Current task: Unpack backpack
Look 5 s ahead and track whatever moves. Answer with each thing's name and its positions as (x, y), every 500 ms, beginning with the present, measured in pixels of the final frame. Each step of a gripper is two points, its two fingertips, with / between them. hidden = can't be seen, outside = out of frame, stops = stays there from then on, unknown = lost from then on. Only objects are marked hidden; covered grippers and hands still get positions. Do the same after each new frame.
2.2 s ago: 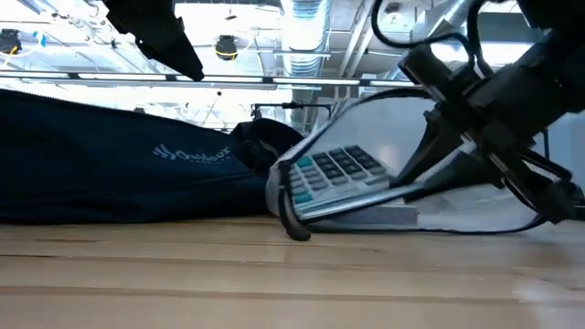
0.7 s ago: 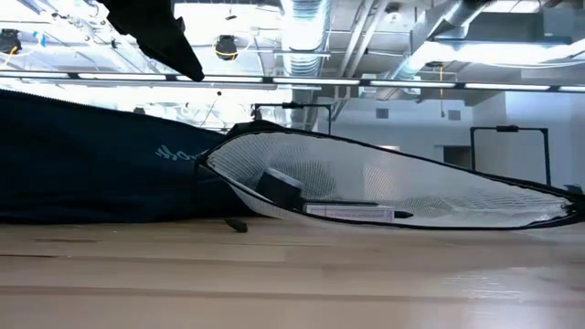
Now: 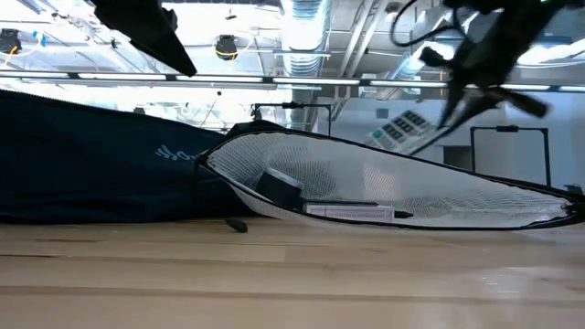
white mesh zipper pouch: (375, 183) (375, 183) (375, 183) (375, 183) (375, 183) (375, 183) (375, 184) (375, 185) (375, 186) (376, 177) (390, 163)
robot's left gripper: (194, 73)/(190, 67) (172, 56)/(163, 46) (151, 55)/(139, 43) (159, 57)/(149, 47) (188, 75)/(187, 69) (202, 80)/(203, 75) (199, 81)/(200, 75) (242, 24)/(229, 6) (264, 100)/(241, 90) (287, 135)/(282, 151) (319, 109)/(319, 109)
robot's right gripper: (434, 130)/(435, 132) (393, 170)/(394, 171) (387, 198)/(400, 204) (374, 90)/(392, 112) outside/(398, 52) (326, 115)/(346, 160) (339, 122)/(339, 122) (377, 82)/(377, 82) (405, 92)/(405, 92) (404, 91)/(404, 91) outside

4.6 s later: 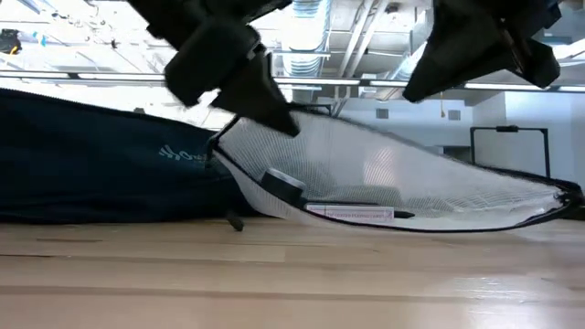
white mesh zipper pouch: (377, 175) (393, 160) (400, 150) (380, 149) (362, 150) (339, 152) (354, 155) (371, 156) stops
small pink and white box: (349, 214) (358, 216) (372, 216) (365, 215) (350, 214) (327, 216) (331, 222) (339, 225) (334, 224) stops
black handheld fan: (312, 196) (320, 197) (332, 198) (328, 196) (315, 196) (294, 196) (296, 197) (305, 197) (306, 198) (309, 198) (311, 199)
black pen: (363, 214) (366, 214) (378, 214) hidden hidden (327, 213) (346, 213) (361, 214) (363, 214) stops
robot's left gripper: (294, 127)/(294, 138) (324, 103)/(324, 103) (320, 84)/(320, 84) (317, 86)/(317, 86) (305, 86)/(305, 86) (297, 72)/(297, 72) (275, 96)/(275, 96) (277, 97)/(277, 97) (274, 100)/(274, 100) (285, 96)/(285, 96) (279, 103)/(279, 103)
robot's right gripper: (407, 95)/(407, 95) (379, 16)/(379, 16) (386, 160)/(386, 160) (364, 140)/(364, 140) (363, 172)/(363, 172) (336, 204)/(336, 204) (345, 208)/(345, 208) (354, 120)/(354, 120) (371, 49)/(385, 74) (360, 32)/(395, 84) (283, 49)/(317, 94)

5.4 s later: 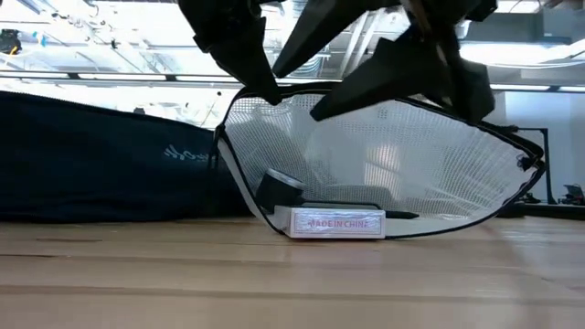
white mesh zipper pouch: (371, 162) (371, 162) (371, 162) (371, 161) (371, 160) (368, 161) (368, 160) (378, 154) (402, 144) (368, 142) (334, 139)
small pink and white box: (331, 222) (331, 222) (332, 222) (333, 222) (333, 222) (376, 227) (558, 245) (580, 239) stops
black handheld fan: (310, 199) (310, 199) (310, 199) (310, 199) (310, 199) (310, 199) (310, 199) (313, 199) (334, 197) (304, 196) (275, 195)
robot's left gripper: (278, 103)/(278, 103) (278, 103)/(278, 103) (278, 103)/(278, 103) (278, 101)/(278, 101) (279, 100)/(279, 100) (273, 103)/(273, 103) (273, 102)/(273, 102) (293, 88)/(293, 88) (312, 56)/(312, 56) outside outside
robot's right gripper: (283, 75)/(315, 114) (329, 142)/(331, 144) (520, 205)/(520, 205) (318, 210)/(318, 210) (336, 129)/(336, 129) (357, 209)/(357, 209) outside (453, 74)/(453, 74) (359, 139)/(359, 139) (371, 173)/(371, 173) (325, 193)/(325, 193)

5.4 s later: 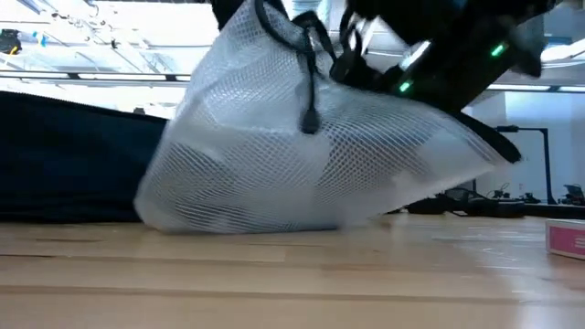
white mesh zipper pouch: (306, 137) (309, 137) (313, 137) (315, 138) (312, 140) (310, 142) (291, 143) (312, 145) (309, 151) (288, 156) (313, 145)
black handheld fan: (251, 194) (261, 196) (271, 198) (278, 199) (274, 199) (269, 199) (256, 197) (291, 192) (341, 169) (454, 134) (565, 148)
robot's left gripper: (297, 47)/(297, 47) (296, 67)/(296, 67) (281, 54)/(281, 54) (280, 51)/(280, 51) (283, 50)/(283, 50) (281, 52)/(281, 52) (278, 55)/(278, 55) (274, 58)/(274, 58) (282, 80)/(282, 80) (262, 109)/(262, 109) (261, 71)/(261, 71)
robot's right gripper: (322, 208)/(322, 208) (376, 202)/(376, 202) (318, 132)/(328, 143) (293, 132)/(318, 151) (278, 195)/(308, 198) (269, 187)/(295, 183) (273, 222)/(298, 220) (306, 230)/(322, 225) (352, 157)/(365, 156) (537, 138)/(538, 139) outside

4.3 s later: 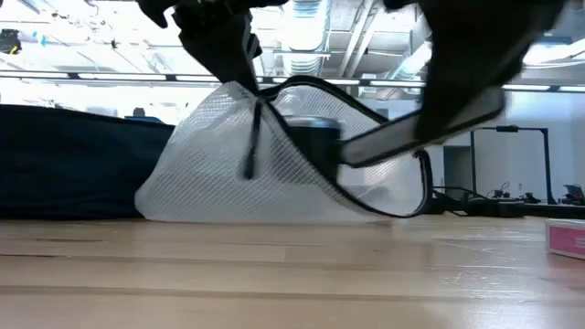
white mesh zipper pouch: (283, 157) (294, 155) (342, 129) (365, 127) (373, 139) (381, 141) (390, 141) (391, 139) (391, 138) (382, 136) (356, 131)
black handheld fan: (384, 139) (559, 126) (574, 180) (576, 201) stops
black pen: hidden hidden hidden hidden (396, 220) (408, 220) (418, 220) (427, 221) (433, 221) (431, 220) hidden
robot's left gripper: (259, 111)/(259, 111) (258, 104)/(258, 104) (270, 6)/(270, 6) (259, 12)/(259, 12) (284, 40)/(284, 40) (297, 44)/(297, 44) (295, 48)/(295, 48) (298, 50)/(298, 50) (300, 57)/(300, 57) (303, 53)/(303, 53) (309, 13)/(309, 13)
robot's right gripper: (434, 136)/(443, 139) outside outside outside (550, 72)/(582, 85) outside/(497, 55) (435, 21)/(443, 49) outside (368, 12)/(368, 12) (324, 138)/(324, 138) (376, 154)/(376, 154)

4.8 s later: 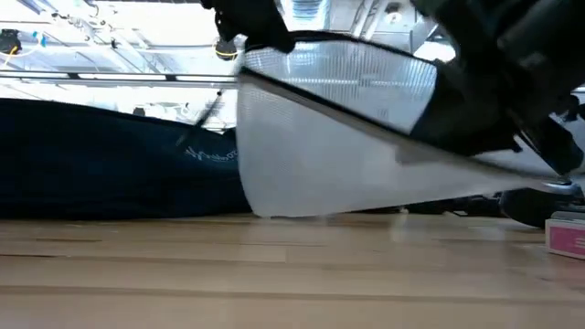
white mesh zipper pouch: (373, 133) (331, 128) (295, 126) (266, 125) (233, 117) (252, 137) (269, 152) (279, 147) (298, 143) (307, 142) (309, 137)
robot's left gripper: (292, 49)/(292, 49) (304, 10)/(304, 10) (272, 40)/(272, 40) outside outside (244, 91)/(244, 91) (236, 92)/(236, 92) (246, 68)/(246, 68) (180, 30)/(180, 30) (178, 27)/(178, 27) (192, 16)/(192, 16)
robot's right gripper: (398, 158)/(398, 158) (349, 150)/(349, 150) (327, 149)/(327, 149) (323, 147)/(323, 147) (266, 158)/(266, 158) (329, 201)/(329, 201) (318, 84)/(318, 84) outside/(357, 4) (403, 102)/(415, 115) (385, 134)/(384, 144) (399, 207)/(390, 210)

